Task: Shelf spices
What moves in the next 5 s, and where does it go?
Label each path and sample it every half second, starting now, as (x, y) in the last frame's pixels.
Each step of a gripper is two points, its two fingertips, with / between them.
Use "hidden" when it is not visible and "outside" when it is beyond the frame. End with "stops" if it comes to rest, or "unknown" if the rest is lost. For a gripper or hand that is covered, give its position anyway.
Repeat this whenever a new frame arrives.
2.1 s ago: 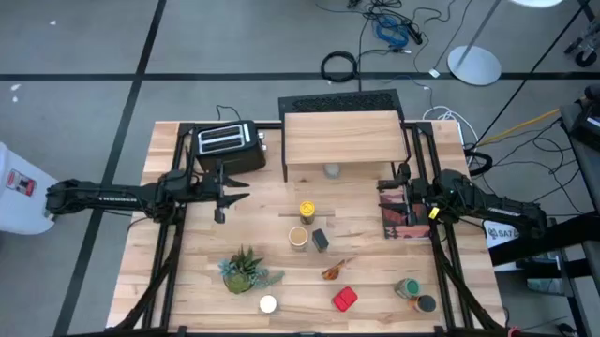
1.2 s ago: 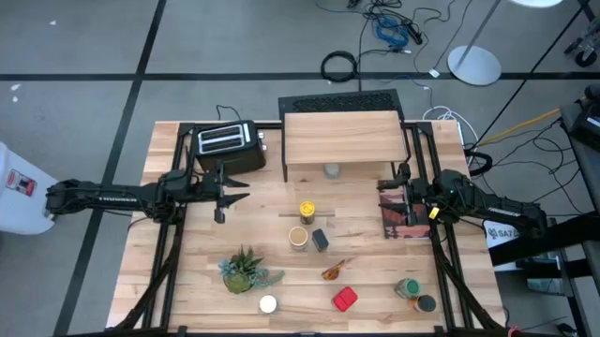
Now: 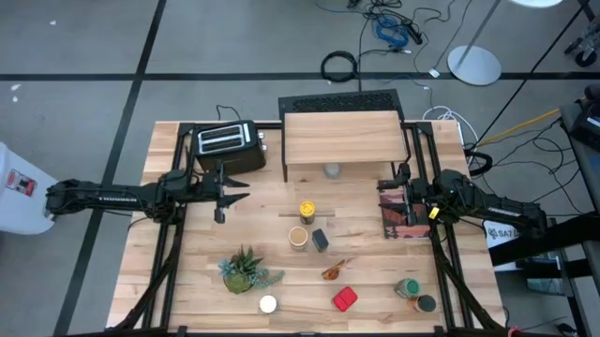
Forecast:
robot's left gripper: (250, 186)/(250, 195) (250, 186)/(250, 195) (250, 186)/(250, 195) (250, 186)/(250, 195) (250, 185)/(250, 193) (187, 157)/(187, 169) (236, 132)/(238, 143) (241, 188)/(243, 196) (236, 149)/(237, 161) (239, 131)/(242, 142) (248, 184)/(250, 192)

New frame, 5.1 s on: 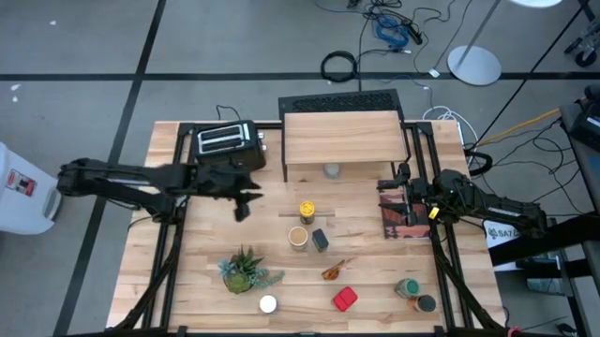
robot's left gripper: (264, 188)/(266, 196) (294, 167)/(294, 176) (300, 166)/(297, 176) (306, 165)/(303, 176) (291, 153)/(291, 164) (285, 156)/(285, 166) (283, 159)/(283, 169) stops
robot's right gripper: (378, 203)/(376, 189) (378, 203)/(376, 189) (378, 203)/(376, 189) (378, 203)/(376, 189) (379, 203)/(377, 189) (381, 205)/(378, 191) (388, 199)/(383, 185) (404, 191)/(399, 175) (398, 183)/(394, 167) (382, 182)/(378, 168) (381, 190)/(378, 176)

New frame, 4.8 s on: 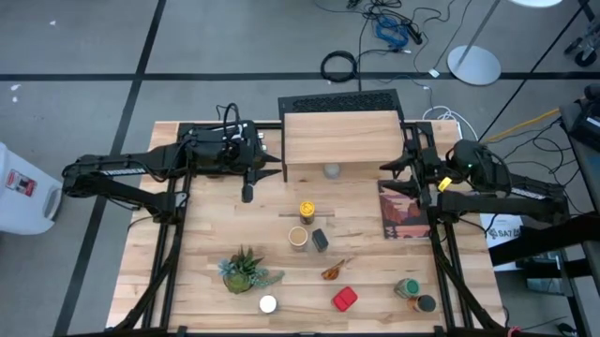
robot's left gripper: (282, 161)/(283, 170) (282, 161)/(283, 170) (282, 161)/(283, 170) (282, 161)/(283, 170) (282, 160)/(283, 170) (279, 165)/(279, 176) (290, 191)/(288, 211) (297, 196)/(297, 215) (296, 223)/(292, 243) (297, 246)/(291, 267) (316, 254)/(313, 275)
robot's right gripper: (381, 184)/(378, 170) (381, 194)/(379, 181) (381, 193)/(379, 180) (381, 194)/(379, 181) (381, 195)/(379, 182) (381, 195)/(379, 183) (378, 198)/(376, 186) (380, 212)/(376, 200) (382, 220)/(377, 207) (375, 220)/(371, 208) (375, 232)/(370, 219)

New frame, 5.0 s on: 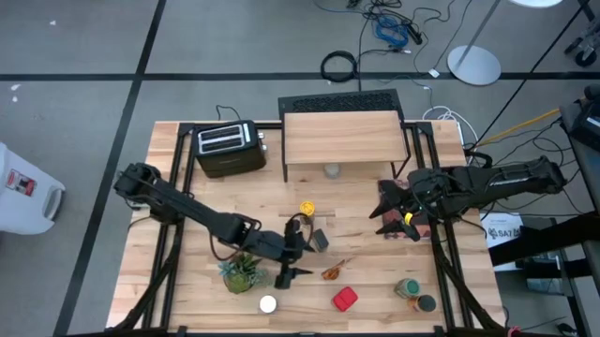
robot's left gripper: (316, 254)/(313, 275) (328, 257)/(329, 278) (329, 262)/(331, 277) (329, 263)/(330, 270) (331, 266)/(331, 266) (332, 262)/(332, 262) (336, 259)/(336, 259) (337, 257)/(337, 257) (337, 257)/(337, 257) (336, 258)/(336, 259) (334, 245)/(335, 262)
robot's right gripper: (375, 232)/(370, 219) (376, 233)/(370, 220) (382, 244)/(375, 231) (382, 246)/(375, 233) (382, 246)/(374, 233) (377, 251)/(370, 237) (364, 267)/(357, 254) (350, 266)/(346, 252) (340, 263)/(338, 253) (337, 258)/(337, 258) (337, 258)/(337, 258)

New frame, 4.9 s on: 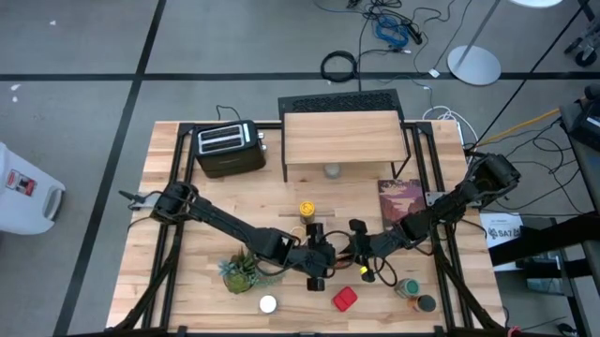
orange toy seafood: (339, 263) (341, 253) (343, 216) (345, 179) (344, 147) (331, 136) (319, 124) (315, 119) (314, 119) stops
robot's left gripper: (336, 250)/(336, 263) (326, 229)/(328, 248) (311, 197)/(314, 216) (299, 170)/(306, 187) (288, 159)/(294, 176) (287, 142)/(292, 158) (293, 112)/(296, 130) (303, 102)/(306, 121) (308, 109)/(310, 121) (309, 111)/(311, 121) (310, 115)/(310, 117)
robot's right gripper: (337, 258)/(337, 258) (342, 250)/(342, 250) (345, 226)/(345, 226) (346, 181)/(346, 181) (338, 138)/(338, 138) (322, 100)/(322, 100) (316, 117)/(316, 116) (314, 120)/(314, 120) (313, 120)/(313, 120) (308, 121)/(308, 121) (308, 120)/(308, 119)

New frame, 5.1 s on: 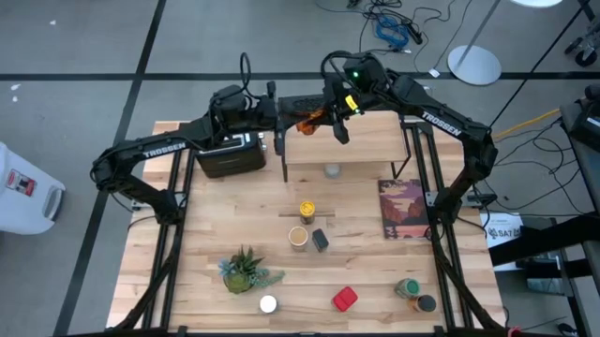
orange toy seafood: (310, 122) (307, 111) (310, 110) (309, 111) (307, 112) stops
robot's left gripper: (310, 115)/(310, 116) (306, 103)/(306, 103) (310, 101)/(310, 101) (305, 101)/(305, 101) (305, 106)/(305, 106) (305, 104)/(305, 104) (302, 106)/(302, 107) (302, 107)/(303, 109) (303, 106)/(304, 109) (303, 103)/(304, 110) (300, 102)/(301, 109)
robot's right gripper: (309, 119)/(309, 119) (313, 113)/(313, 109) (323, 125)/(325, 113) (330, 133)/(332, 121) stops

